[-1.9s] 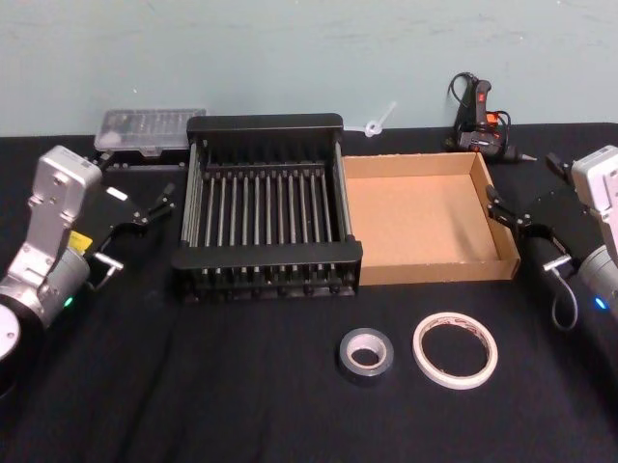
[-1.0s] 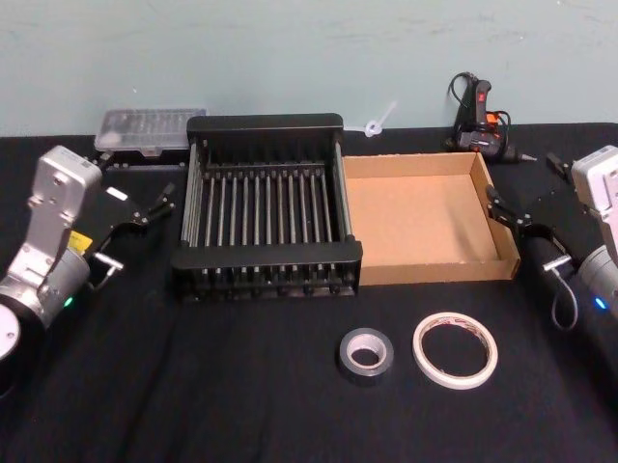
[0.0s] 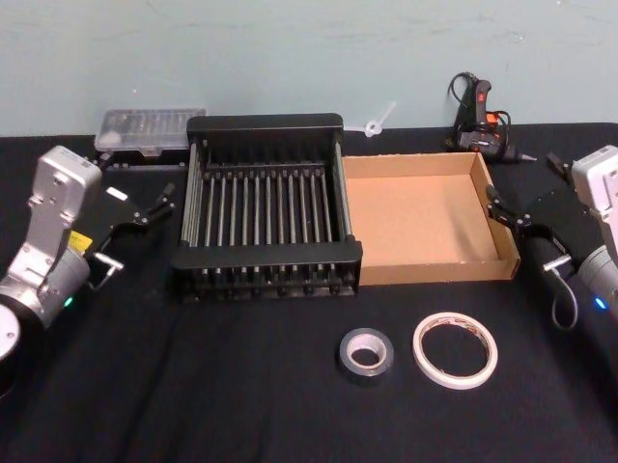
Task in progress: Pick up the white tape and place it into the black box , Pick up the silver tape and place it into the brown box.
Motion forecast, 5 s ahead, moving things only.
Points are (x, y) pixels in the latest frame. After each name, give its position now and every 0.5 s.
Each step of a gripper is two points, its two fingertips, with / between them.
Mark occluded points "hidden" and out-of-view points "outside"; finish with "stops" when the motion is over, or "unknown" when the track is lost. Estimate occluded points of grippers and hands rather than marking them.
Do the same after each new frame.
robot's right gripper: (490, 186)/(547, 159) (490, 186)/(547, 159) (493, 181)/(551, 154) (494, 191)/(551, 165) (488, 206)/(547, 179) (483, 232)/(540, 202) (475, 264)/(529, 234) (466, 287)/(517, 261) (461, 305)/(510, 280) (454, 321)/(501, 295) (452, 329)/(499, 303)

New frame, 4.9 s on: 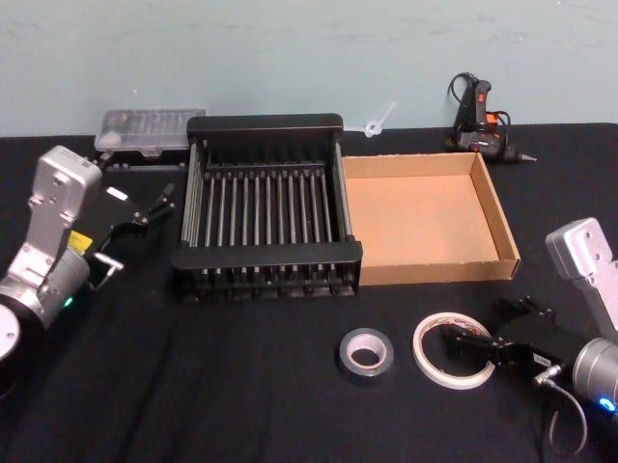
white tape roll: (455, 351) (455, 351) (455, 351) (455, 351) (455, 350) (455, 349) (455, 348) (456, 345) (460, 324) (464, 287) (448, 251)
robot's right gripper: (452, 327)/(499, 302) (451, 332)/(498, 307) (451, 335)/(497, 310) (451, 335)/(497, 309) (457, 330)/(491, 312) (470, 325)/(481, 318) (474, 324)/(480, 321) (474, 324)/(480, 321) (482, 301)/(487, 298) (490, 261)/(495, 258) (473, 226)/(478, 222)

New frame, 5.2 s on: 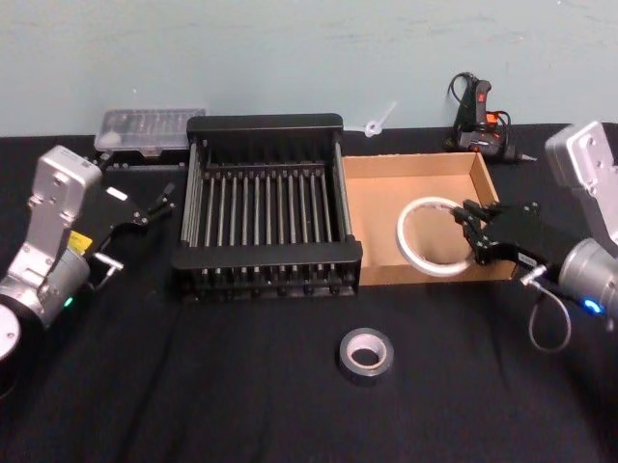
white tape roll: (436, 236) (392, 205) (350, 192) (313, 188) (306, 187) (293, 230) (301, 228) stops
robot's right gripper: (456, 209)/(461, 205) (408, 176)/(413, 172) (364, 163)/(369, 159) (327, 159)/(332, 155) (321, 159)/(325, 155) (318, 161)/(327, 152) (307, 169)/(334, 144) (303, 174)/(340, 139) (306, 169)/(345, 134) (330, 180)/(370, 143) (366, 219)/(408, 180)

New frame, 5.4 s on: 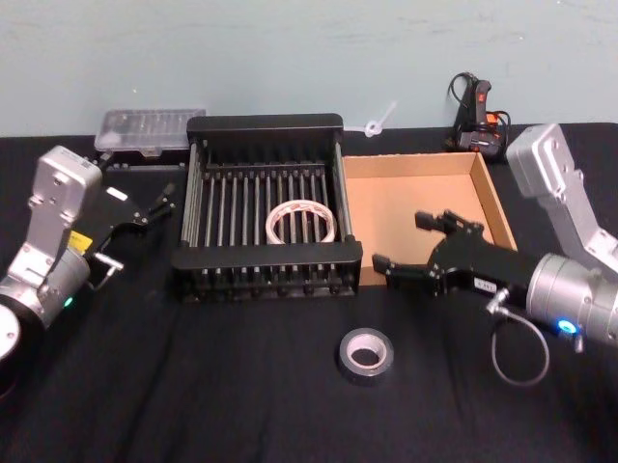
robot's right gripper: (373, 258)/(414, 221) (375, 302)/(414, 267) (374, 330)/(411, 293) (370, 343)/(406, 306) (367, 351)/(401, 313) (364, 353)/(398, 316) (361, 355)/(394, 317) (361, 354)/(394, 317) (361, 354)/(395, 317) (365, 349)/(390, 321) (374, 340)/(384, 330)

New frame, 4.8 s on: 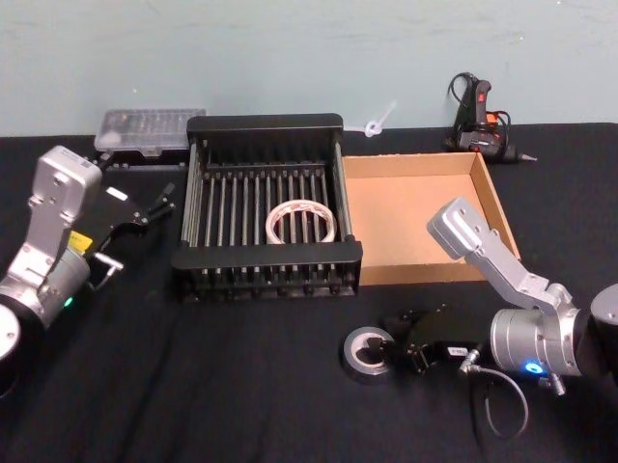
silver tape roll: (370, 355) (375, 356) (373, 349) (391, 315) (429, 266) (435, 235) (433, 209) (427, 206) (426, 219) (425, 229) (425, 229)
robot's right gripper: (370, 344)/(385, 326) (377, 338)/(383, 331) (374, 335)/(380, 328) (390, 298)/(396, 291) (438, 247)/(446, 240) (448, 205)/(456, 200) (438, 194)/(446, 189) (433, 191)/(440, 186) (431, 192)/(441, 185) (420, 198)/(448, 179) (415, 202)/(455, 175)

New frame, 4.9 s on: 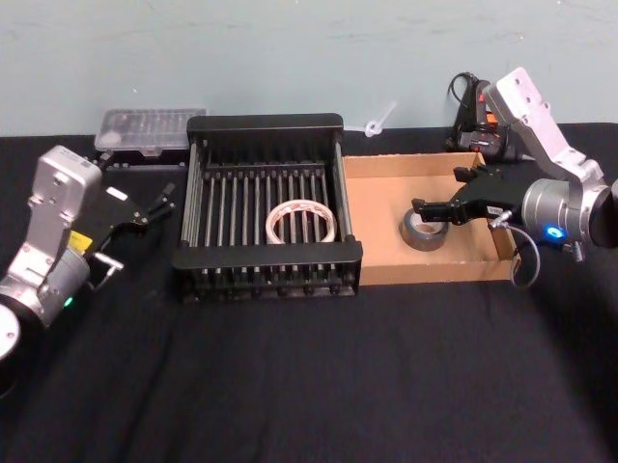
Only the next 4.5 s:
robot's right gripper: (415, 202)/(455, 175) (415, 202)/(454, 175) (425, 183)/(473, 157) (449, 202)/(504, 182) (455, 206)/(511, 187) stops

